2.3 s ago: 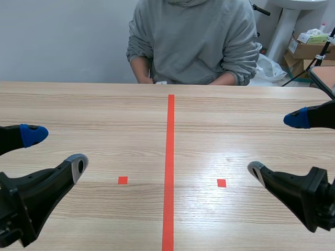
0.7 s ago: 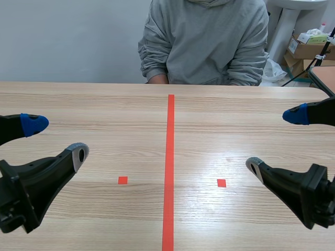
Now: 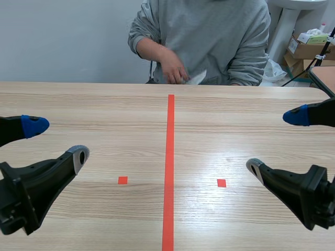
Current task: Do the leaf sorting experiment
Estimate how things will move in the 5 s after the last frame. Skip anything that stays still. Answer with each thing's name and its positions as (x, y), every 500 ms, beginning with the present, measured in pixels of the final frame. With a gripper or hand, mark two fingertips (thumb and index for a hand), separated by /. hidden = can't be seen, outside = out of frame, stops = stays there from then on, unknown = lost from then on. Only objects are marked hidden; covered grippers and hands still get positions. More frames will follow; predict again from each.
bright green leaf cutout: (195, 81) (160, 103) (163, 154) (161, 158) stops
hand on the left: (187, 78)/(185, 82) (144, 114)/(177, 116) (146, 159)/(180, 164) (141, 159)/(181, 169) (153, 117)/(169, 124) (162, 83)/(159, 88) (158, 82)/(153, 86) outside outside outside outside
robot's left gripper: (49, 125)/(82, 146) (49, 125)/(82, 146) (49, 125)/(82, 146) (49, 125)/(82, 146) (49, 125)/(82, 146) (49, 125)/(82, 146) (49, 125)/(82, 146) (50, 131)/(83, 152) (69, 141)/(94, 165) (102, 146)/(120, 170) (133, 149)/(151, 173)

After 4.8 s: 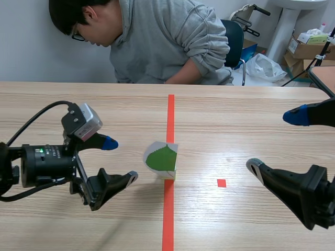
bright green leaf cutout: (161, 159) (161, 159) (161, 159) (164, 159) (151, 148) (98, 107) (53, 112) (39, 115) (33, 118) (27, 120) (27, 121)
robot's left gripper: (118, 147)/(135, 172) (156, 149)/(175, 171) (166, 153)/(179, 167) (172, 159)/(172, 159) (166, 148)/(166, 148) (104, 98)/(104, 98) (56, 104)/(56, 104) (26, 112)/(26, 112) (27, 114)/(27, 114) (15, 113)/(41, 118) (8, 110)/(50, 117)

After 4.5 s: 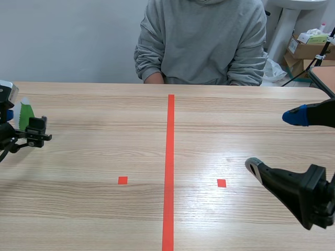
olive green leaf cutout on pink base: hidden hidden hidden hidden (179, 53) (173, 113) (171, 140) stops
hand on the left: outside outside outside outside (174, 59)/(181, 68) (159, 126)/(177, 128) (150, 147)/(175, 148) (150, 146)/(174, 148) (164, 112)/(173, 115) (176, 86)/(173, 89) (179, 85)/(175, 88)
robot's left gripper: (15, 113)/(41, 118) (8, 110)/(50, 117) (12, 76)/(58, 93) (60, 90)/(102, 120) (49, 102)/(94, 135) (30, 121)/(74, 152) stops

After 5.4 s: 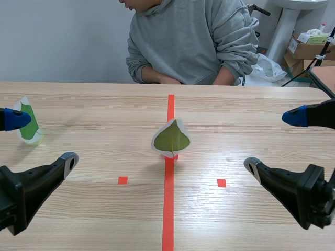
olive green leaf cutout on pink base: (172, 139) (172, 139) (172, 139) (172, 139) (172, 139) (170, 137) (168, 135) (168, 132) (155, 112) (83, 112) (49, 119)
hand on the left: (181, 83)/(177, 87) (152, 4)/(157, 1) outside outside outside outside outside outside outside outside outside
hand on the right: outside outside outside outside outside outside (177, 70)/(185, 75) (144, 79)/(148, 85) outside (132, 85)/(130, 89) (151, 78)/(152, 83)
robot's left gripper: (30, 120)/(73, 152) (34, 132)/(70, 162) (72, 128)/(101, 155) (107, 128)/(133, 150) (149, 128)/(175, 148) (154, 124)/(181, 144) (163, 130)/(170, 136) (167, 131)/(167, 131) (153, 112)/(153, 112) (72, 106)/(72, 106) (46, 123)/(46, 123)

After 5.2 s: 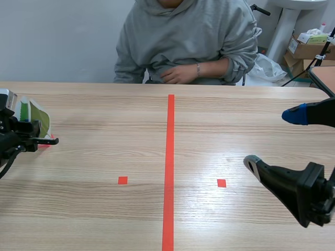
bright green leaf cutout: (25, 121) (19, 120) (17, 120) stops
red and green compound leaf cutout: hidden hidden hidden hidden hidden hidden hidden (133, 84) (150, 91) (166, 98) (172, 106)
hand on the left: outside outside outside outside outside outside outside (145, 84)/(152, 85) (152, 106)/(164, 106) (160, 129)/(175, 128) (160, 139)/(182, 138)
robot's left gripper: (38, 122)/(38, 122) (33, 120)/(33, 120) (20, 119)/(45, 120) (22, 118)/(48, 119) (15, 83)/(44, 88) (36, 57)/(67, 73) (64, 102)/(91, 124) (58, 132)/(85, 157) (49, 138)/(76, 163) (49, 135)/(77, 160) (49, 135)/(77, 161)

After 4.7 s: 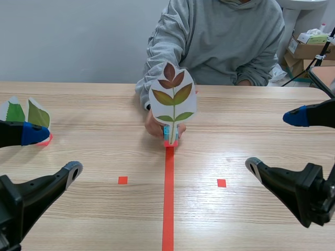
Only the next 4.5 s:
red and green compound leaf cutout: (172, 101) (172, 109) stops
hand on the left: (163, 138)/(180, 136) (158, 140)/(183, 140) (187, 96)/(190, 99) outside outside outside outside outside outside outside
hand on the right: outside outside outside outside outside outside (135, 77)/(133, 83) (138, 58)/(133, 67) outside outside
robot's right gripper: (244, 156)/(281, 115) (244, 156)/(281, 115) (244, 156)/(281, 115) (244, 156)/(281, 115) (244, 156)/(281, 115) (244, 156)/(281, 115) (244, 156)/(281, 115) (255, 148)/(291, 113) (256, 136)/(286, 112) (228, 114)/(252, 86)

